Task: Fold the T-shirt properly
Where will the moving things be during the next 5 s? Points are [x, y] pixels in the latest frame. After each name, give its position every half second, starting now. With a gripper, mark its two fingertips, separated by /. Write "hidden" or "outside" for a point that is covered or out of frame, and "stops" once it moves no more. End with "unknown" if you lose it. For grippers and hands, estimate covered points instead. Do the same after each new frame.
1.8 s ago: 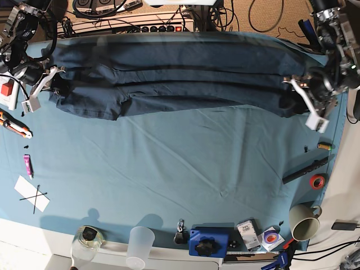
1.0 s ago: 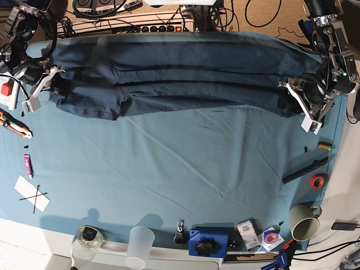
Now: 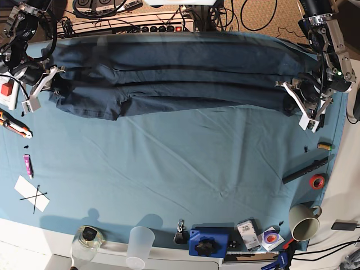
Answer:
dark blue T-shirt: [173, 76] [173, 76] [173, 75] [173, 75] [173, 75] [173, 75] [173, 75] [170, 75] [155, 76] [139, 76] [133, 76]
robot's left gripper: [285, 109]/[284, 108] [288, 103]/[287, 102] [296, 91]/[295, 91] [295, 87]/[292, 86] [306, 96]/[288, 93] [300, 91]/[285, 92] [285, 83]/[283, 83] [283, 92]/[280, 91] [230, 89]/[228, 88] [166, 89]/[164, 87] [145, 92]/[142, 91]
robot's right gripper: [69, 86]/[68, 86] [69, 88]/[68, 88] [70, 80]/[69, 80] [70, 67]/[70, 68] [74, 64]/[68, 66] [74, 64]/[68, 65] [74, 64]/[68, 66] [74, 67]/[67, 69] stops

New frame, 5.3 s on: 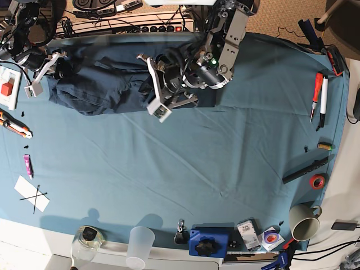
dark blue T-shirt: [132, 76] [131, 76] [130, 76] [130, 76] [130, 76] [131, 76] [132, 76] [117, 81] [102, 90] [109, 90] [122, 86]
robot's left gripper: [142, 94]/[139, 92] [139, 97]/[133, 91] [155, 88]/[153, 86] [160, 79]/[158, 77] [159, 81]/[157, 79] [159, 82]/[156, 81] [158, 84]/[156, 82] [159, 80]/[157, 78] [203, 93]/[201, 92] [252, 106]/[250, 105] [281, 103]/[278, 103]
robot's right gripper: [73, 69]/[67, 71] [73, 69]/[67, 71] [42, 88]/[36, 89] [44, 78]/[31, 79] [44, 83]/[36, 80] [67, 86]/[62, 83] [78, 79]/[77, 78] [44, 104]/[43, 104] [39, 110]/[38, 110] [60, 122]/[58, 123] [108, 111]/[107, 112]

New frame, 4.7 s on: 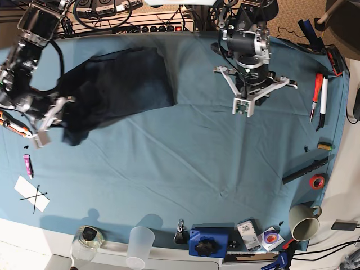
dark blue T-shirt: [116, 88] [125, 85] [127, 85] [128, 85] [126, 86] stops
robot's left gripper: [258, 106]/[255, 106] [289, 102]/[287, 103] [287, 102]/[285, 102] [286, 104]/[283, 104] [282, 104]/[280, 104] [265, 105]/[262, 105] [263, 105]/[261, 105] [263, 105]/[261, 105] [263, 105]/[261, 105] [272, 106]/[271, 106] [295, 98]/[295, 98]
robot's right gripper: [84, 120]/[82, 121] [118, 108]/[116, 110] [133, 101]/[132, 103] [150, 89]/[147, 95] [157, 90]/[154, 97] [120, 109]/[120, 109] [123, 93]/[123, 93] [117, 130]/[117, 130] [127, 110]/[127, 110] [115, 127]/[115, 127] [110, 109]/[110, 109]

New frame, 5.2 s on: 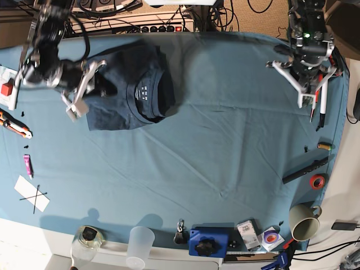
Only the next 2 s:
robot's left gripper: [297, 91]/[296, 91] [291, 48]/[290, 48] [282, 10]/[282, 10] outside [261, 6]/[261, 6]
robot's right gripper: [115, 89]/[115, 89] [116, 31]/[115, 31] outside outside outside

